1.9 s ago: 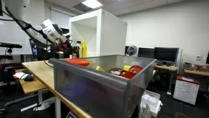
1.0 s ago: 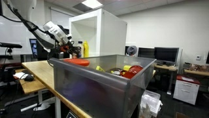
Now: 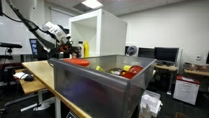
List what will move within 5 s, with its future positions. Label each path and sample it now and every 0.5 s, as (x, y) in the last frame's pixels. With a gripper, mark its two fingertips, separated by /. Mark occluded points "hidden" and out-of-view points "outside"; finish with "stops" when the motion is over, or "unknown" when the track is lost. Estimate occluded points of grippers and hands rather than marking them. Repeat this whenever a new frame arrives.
gripper: (78, 56)/(78, 56) (75, 56)/(75, 56) (71, 57)/(71, 57) (66, 58)/(64, 58) (65, 51)/(60, 53) (64, 46)/(56, 48) (66, 43)/(59, 45) (69, 43)/(60, 43) (72, 44)/(64, 43) (76, 46)/(68, 45) (80, 47)/(72, 47)

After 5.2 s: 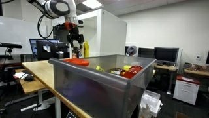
gripper: (81, 48)/(73, 48) (80, 49)/(75, 49) (78, 49)/(76, 49) (80, 49)/(75, 49) (79, 48)/(71, 48) (78, 48)/(70, 48) (78, 49)/(72, 49) (77, 50)/(73, 50) (77, 49)/(74, 49) (76, 49)/(74, 49) (76, 45)/(73, 46)

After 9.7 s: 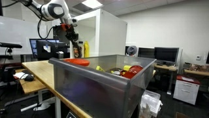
gripper: (76, 45)/(74, 45) (77, 45)/(75, 45) (78, 45)/(75, 45) (79, 44)/(75, 44) (79, 44)/(76, 44) (78, 45)/(72, 45) (74, 48)/(66, 47) (69, 51)/(62, 51) (65, 57)/(57, 56) (61, 61)/(53, 60) (60, 62)/(52, 61)

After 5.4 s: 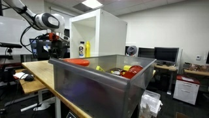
gripper: (58, 63)/(53, 62) (60, 64)/(54, 64) (60, 66)/(57, 65) (61, 65)/(58, 65) (61, 61)/(57, 60) (60, 53)/(57, 53) (58, 52)/(55, 52) (59, 56)/(53, 55) (61, 60)/(52, 59) (61, 63)/(52, 62) (60, 65)/(51, 63)

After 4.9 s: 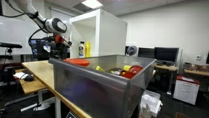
dark sauce bottle: hidden hidden hidden hidden hidden hidden (66, 58) (68, 55) (66, 52) (61, 50) (53, 48)
gripper: (60, 64)/(51, 63) (59, 66)/(53, 65) (58, 67)/(54, 66) (58, 66)/(55, 66) (58, 65)/(55, 65) (59, 62)/(56, 62) (62, 58)/(59, 58) (64, 53)/(61, 53) (63, 51)/(60, 51) (57, 48)/(54, 47) (49, 42)/(45, 42)

